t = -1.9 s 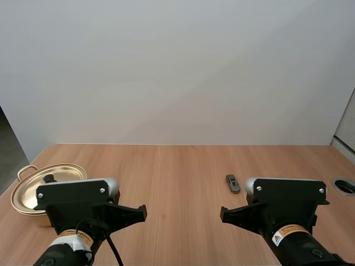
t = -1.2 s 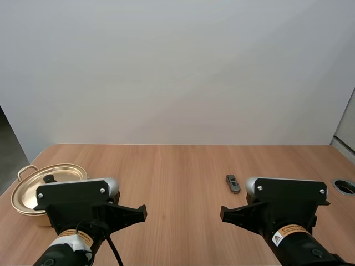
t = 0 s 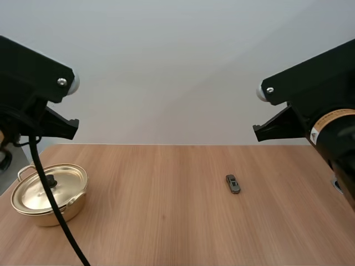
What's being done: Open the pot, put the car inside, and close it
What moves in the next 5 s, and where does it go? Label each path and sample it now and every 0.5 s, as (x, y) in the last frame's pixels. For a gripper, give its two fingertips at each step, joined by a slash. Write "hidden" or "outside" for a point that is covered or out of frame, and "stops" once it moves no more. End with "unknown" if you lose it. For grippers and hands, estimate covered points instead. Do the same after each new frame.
gold pot lid with black knob: (49, 188) (49, 188) (49, 188) (49, 188) (49, 188) (51, 183) (59, 157) (55, 103) (52, 71) (52, 70) (57, 65)
dark gray toy car: (233, 183) (233, 183) (233, 183) (233, 183) (233, 183) (233, 183) (233, 183) (233, 183) (233, 183) (233, 183) (216, 160)
robot's left gripper: (15, 78)/(15, 78) (17, 112)/(17, 112) (23, 141)/(23, 141) (50, 156)/(77, 156) (37, 171)/(64, 174) (44, 181)/(58, 183) (52, 150)/(63, 152) (47, 84)/(60, 87) (41, 62)/(57, 67) stops
robot's right gripper: (296, 96)/(296, 96) (263, 164)/(263, 164) (236, 161)/(236, 161) (230, 158)/(230, 158) (230, 158)/(230, 158) (230, 160)/(230, 160) (239, 158)/(245, 155) (230, 167)/(247, 161) (229, 174)/(249, 169) (227, 183)/(244, 177) (215, 163)/(225, 159)

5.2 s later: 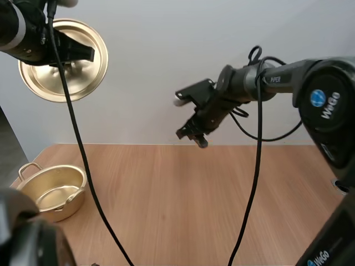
gold pot lid with black knob: (63, 60) hidden hidden hidden (14, 0) (28, 90) (44, 153) (49, 171) (50, 180) (60, 182) (61, 182)
gold two-handled pot: (50, 193) (50, 193) (50, 193) (50, 193) (50, 193) (50, 193) (50, 193) (50, 192) (50, 191) (60, 190) (62, 190)
dark gray toy car: (199, 139) (105, 134) (65, 180) (67, 185) (70, 190) (70, 190) (70, 190) hidden hidden hidden hidden
robot's left gripper: (52, 52)/(67, 55) outside outside outside outside (7, 85)/(23, 87) (35, 150)/(47, 150) (35, 176)/(48, 177) (43, 179)/(54, 180) (55, 178)/(79, 178) (46, 86)/(77, 95)
robot's right gripper: (187, 137)/(197, 132) (93, 128)/(103, 122) (48, 178)/(56, 168) (49, 185)/(56, 174) (68, 152)/(68, 152) (140, 82)/(140, 82) (212, 46)/(212, 46) (212, 42)/(212, 42) (210, 44)/(210, 44) (211, 49)/(211, 49) (247, 42)/(247, 42)

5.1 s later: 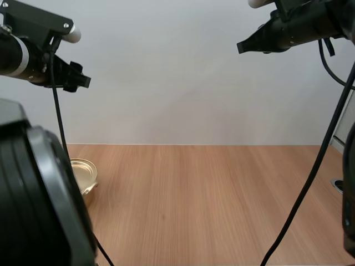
robot's left gripper: (50, 71)/(82, 82) (100, 41)/(139, 38) (97, 22)/(147, 8) (92, 123)/(123, 108) (92, 194)/(122, 182) (68, 175)/(105, 174) (70, 175)/(107, 173) (74, 192)/(105, 189) (89, 189)/(90, 189) stops
robot's right gripper: (256, 42)/(256, 42) (248, 76)/(248, 76) (258, 86)/(258, 86) (224, 123)/(224, 123) (224, 134)/(224, 134) (232, 130)/(232, 130) (237, 129)/(237, 129) (242, 128)/(242, 128) (241, 131)/(241, 131) (234, 154)/(234, 154) (245, 185)/(245, 185)

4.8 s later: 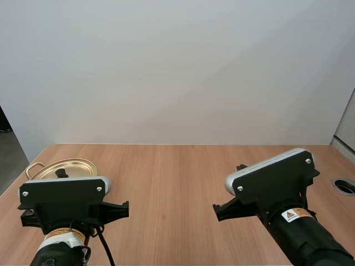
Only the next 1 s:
robot's right gripper: (241, 169)/(241, 169) (252, 197)/(252, 197) (252, 197)/(252, 197)

